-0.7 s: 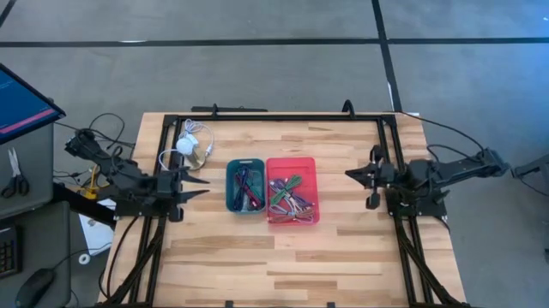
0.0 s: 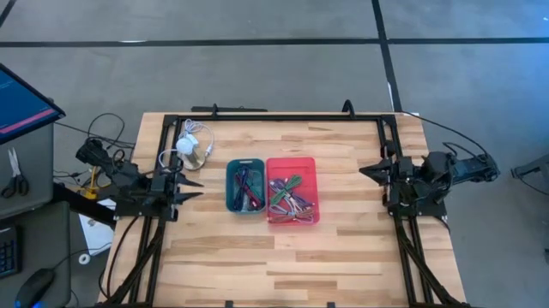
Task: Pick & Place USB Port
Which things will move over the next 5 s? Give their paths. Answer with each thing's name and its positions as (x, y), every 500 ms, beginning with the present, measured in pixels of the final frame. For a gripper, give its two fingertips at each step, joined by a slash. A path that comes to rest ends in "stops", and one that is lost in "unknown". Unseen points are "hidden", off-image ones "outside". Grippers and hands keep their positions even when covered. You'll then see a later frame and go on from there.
robot's left gripper: (204, 186)/(203, 193) (205, 184)/(204, 190) (206, 186)/(206, 192) (208, 188)/(207, 194) (211, 191)/(210, 197) (213, 194)/(212, 199) stops
robot's right gripper: (359, 171)/(359, 170) (372, 166)/(372, 166) (374, 168)/(374, 168) (363, 175)/(363, 175) (354, 181)/(354, 181) (349, 184)/(349, 184) (347, 186)/(347, 186) (346, 187)/(346, 187) (345, 190)/(345, 190) stops

